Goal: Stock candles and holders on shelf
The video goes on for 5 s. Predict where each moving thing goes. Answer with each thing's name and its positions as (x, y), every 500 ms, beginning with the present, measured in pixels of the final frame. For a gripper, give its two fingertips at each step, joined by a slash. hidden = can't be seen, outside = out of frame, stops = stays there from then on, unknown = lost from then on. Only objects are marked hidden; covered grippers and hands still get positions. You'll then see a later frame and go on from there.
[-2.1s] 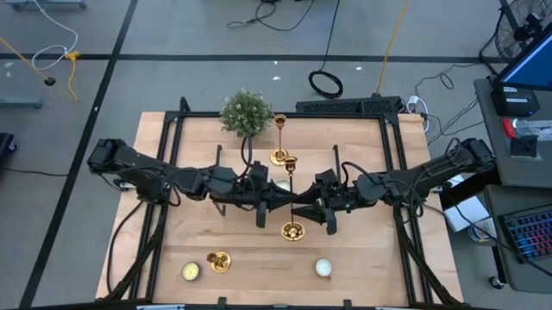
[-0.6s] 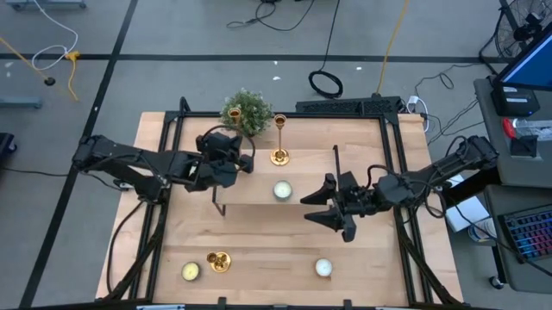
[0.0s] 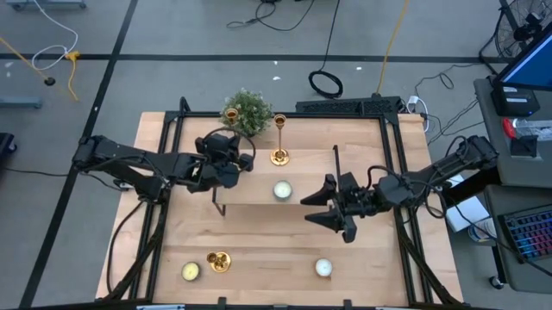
robot's left gripper: (239, 136)/(240, 136) (238, 133)/(239, 133) (239, 134)/(240, 134) (237, 134)/(238, 134) (237, 134)/(239, 135) (238, 135)/(241, 136) (238, 136)/(243, 138) (233, 134)/(241, 137) (227, 143)/(235, 148) (232, 159)/(239, 164) (241, 187)/(246, 193)
robot's right gripper: (305, 217)/(301, 203) (305, 217)/(301, 203) (305, 217)/(301, 203) (305, 217)/(301, 203) (305, 217)/(301, 203) (305, 217)/(301, 203) (305, 217)/(301, 203) (305, 217)/(301, 203) (304, 218)/(301, 203) (304, 218)/(301, 204) (315, 244)/(307, 231)

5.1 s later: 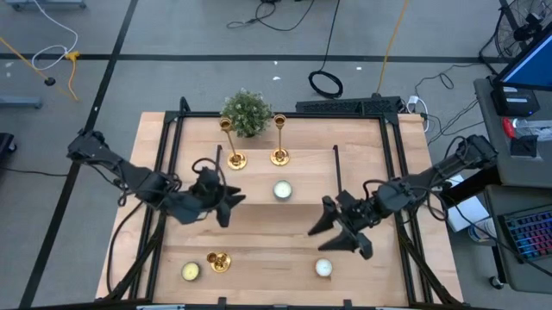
robot's left gripper: (242, 190)/(247, 196) (247, 209)/(249, 217) (249, 218)/(251, 226) stops
robot's right gripper: (318, 250)/(309, 236) (352, 289)/(337, 278) outside/(360, 300) (356, 290)/(352, 274) (340, 284)/(335, 265) (332, 276)/(326, 257) (331, 276)/(325, 255) (330, 276)/(324, 255) (329, 282)/(323, 261) stops

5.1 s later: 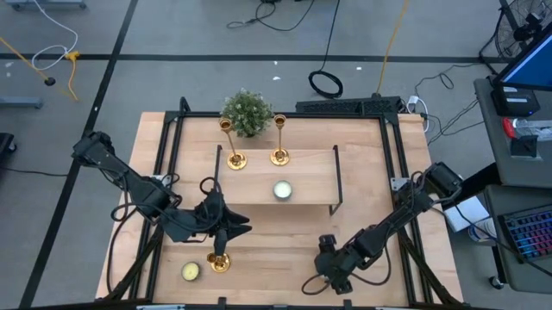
white candle in orange tin: (323, 268) (323, 268) (319, 261) (314, 253) (310, 246) (300, 236) (293, 218) (289, 208) (287, 202) (286, 190) (283, 179)
robot's left gripper: (250, 221)/(252, 229) (250, 222)/(252, 229) (250, 222)/(252, 230) (251, 221)/(253, 229) (255, 219)/(256, 227) (257, 217)/(256, 223) (267, 239)/(267, 254) (274, 229)/(278, 253) (269, 215)/(273, 236) (269, 196)/(274, 219) (271, 171)/(278, 198)
robot's right gripper: (326, 282)/(320, 260) (325, 282)/(320, 261) (325, 281)/(321, 263) (323, 272)/(320, 254) (306, 259)/(304, 240) (296, 247)/(293, 230) (288, 229)/(287, 213) (283, 217)/(284, 202) (282, 212)/(282, 198) (279, 198)/(281, 186) (276, 184)/(279, 174)

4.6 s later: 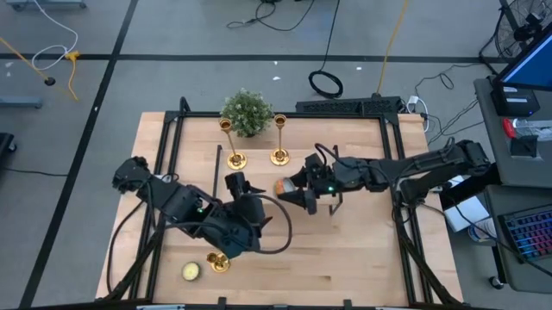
white candle in orange tin: (285, 187) (283, 177) (282, 176) (281, 175) (283, 177) (283, 176) (283, 176) hidden hidden (271, 178) (260, 178)
robot's left gripper: (267, 191)/(272, 217) (273, 170)/(280, 197) (277, 165)/(284, 190) (282, 161)/(290, 189) (282, 163)/(289, 192) (281, 162)/(289, 189) (280, 161)/(289, 188) (282, 167)/(288, 188) (280, 170)/(288, 190) (271, 175)/(281, 195) (259, 168)/(273, 184)
robot's right gripper: (278, 195)/(281, 183) (276, 183)/(280, 173) (276, 181)/(279, 170) (274, 182)/(278, 172) (275, 184)/(278, 173) (275, 183)/(278, 172) (275, 182)/(278, 171) (275, 184)/(279, 173) stops

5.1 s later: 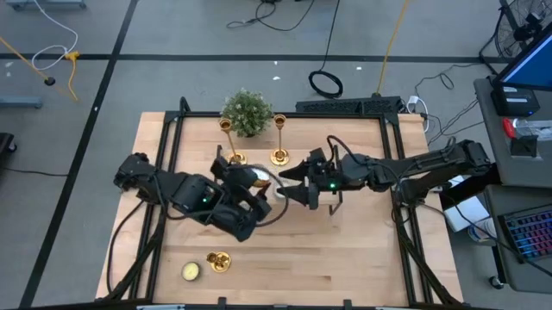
white candle in orange tin: (258, 177) (247, 179) (247, 189) (246, 192) (249, 190) (252, 188) (252, 189) (252, 191) (251, 193) (251, 194) (250, 189)
robot's left gripper: (254, 167)/(270, 183) (244, 171)/(262, 183) (241, 183)/(258, 191) (242, 185)/(259, 192) (245, 184)/(261, 190) (248, 181)/(264, 187) (249, 183)/(265, 189) (249, 185)/(264, 190) (248, 186)/(264, 192) (246, 184)/(264, 191) (244, 178)/(262, 185)
robot's right gripper: (277, 188)/(279, 173) (282, 190)/(282, 175) (283, 196)/(282, 180) (284, 199)/(283, 184) (286, 206)/(283, 191) stops

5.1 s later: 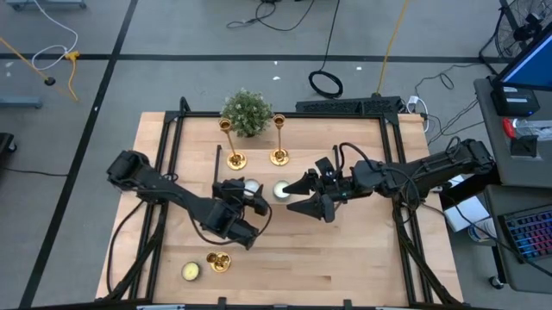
robot's left gripper: (244, 178)/(262, 185) (246, 178)/(260, 184) (245, 177)/(261, 184) (242, 172)/(261, 181) (249, 171)/(263, 180) (267, 184)/(267, 184) (268, 180)/(268, 180) (265, 186)/(265, 186) (270, 187)/(270, 187) (266, 185)/(266, 185) (262, 188)/(262, 188)

